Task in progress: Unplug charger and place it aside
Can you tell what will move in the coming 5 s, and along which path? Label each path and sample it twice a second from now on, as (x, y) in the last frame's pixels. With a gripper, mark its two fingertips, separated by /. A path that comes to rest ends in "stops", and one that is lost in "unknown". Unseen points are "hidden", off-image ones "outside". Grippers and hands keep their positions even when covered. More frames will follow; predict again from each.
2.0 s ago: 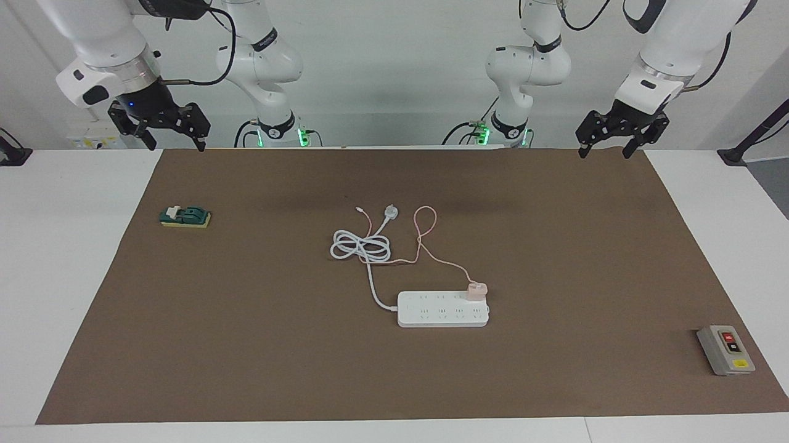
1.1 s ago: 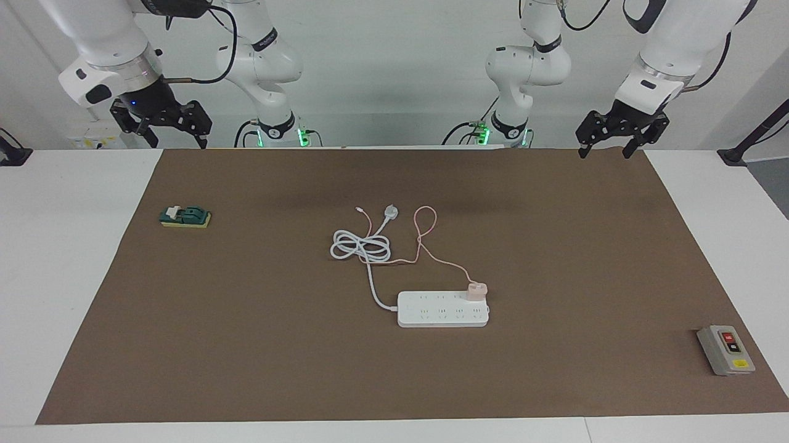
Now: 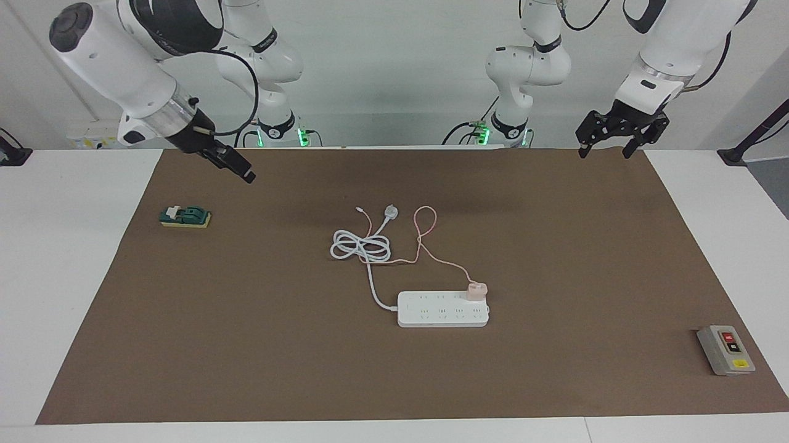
robot's left gripper: (585, 155)/(625, 154) (585, 155)/(625, 154) (585, 155)/(625, 154) (584, 154)/(624, 154) (573, 174)/(593, 153) (538, 240)/(534, 208) (509, 297)/(499, 262) (485, 303)/(478, 269) (478, 306)/(472, 273) (479, 306)/(473, 276) (477, 301)/(475, 287)
robot's right gripper: (225, 166)/(252, 179) (296, 199)/(311, 223) (350, 225)/(356, 255) (382, 252)/(386, 285) (399, 266)/(402, 300) (417, 281)/(421, 315) (415, 288)/(420, 321) (416, 292)/(421, 325) stops

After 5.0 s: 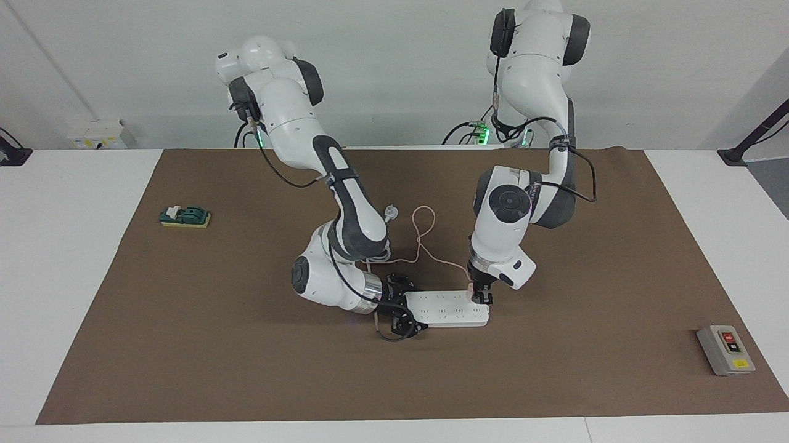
pink charger with cable: (477, 292) (477, 292) (477, 290) (480, 278) (500, 261) (543, 246) (566, 239) (564, 234) (556, 225) stops
robot's left gripper: (477, 301)/(475, 288) (477, 300)/(475, 290) (477, 299)/(475, 288) (480, 286)/(479, 275) (499, 270)/(502, 259) (538, 249)/(548, 244) (563, 238)/(573, 237) (560, 235)/(569, 235) (568, 229)/(594, 228) (604, 213)/(635, 210) (635, 164)/(671, 160)
robot's right gripper: (419, 295)/(425, 326) (419, 295)/(425, 326) (419, 295)/(425, 326) (420, 295)/(425, 326) (422, 294)/(428, 326) (422, 294)/(428, 326) (406, 295)/(411, 328) (373, 279)/(379, 313) (315, 257)/(332, 284) (234, 247)/(268, 256) (171, 207)/(216, 205)

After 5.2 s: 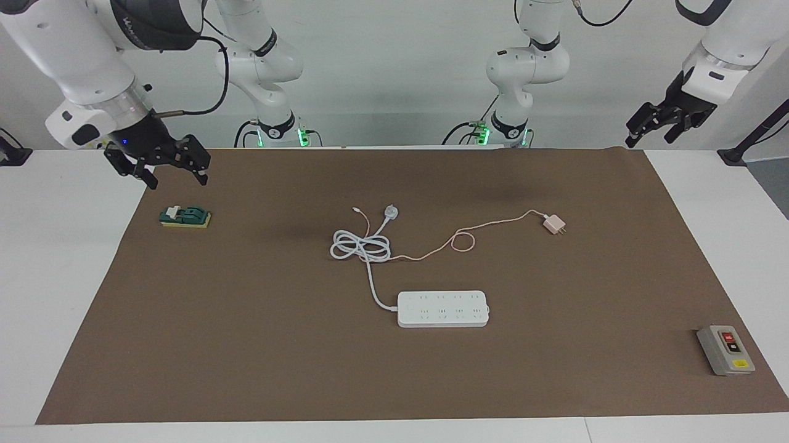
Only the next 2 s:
robot's left gripper: (632, 144)/(668, 139) (603, 141)/(643, 138) (585, 152)/(626, 152) stops
robot's right gripper: (157, 185)/(203, 181) (151, 156)/(197, 153) stops

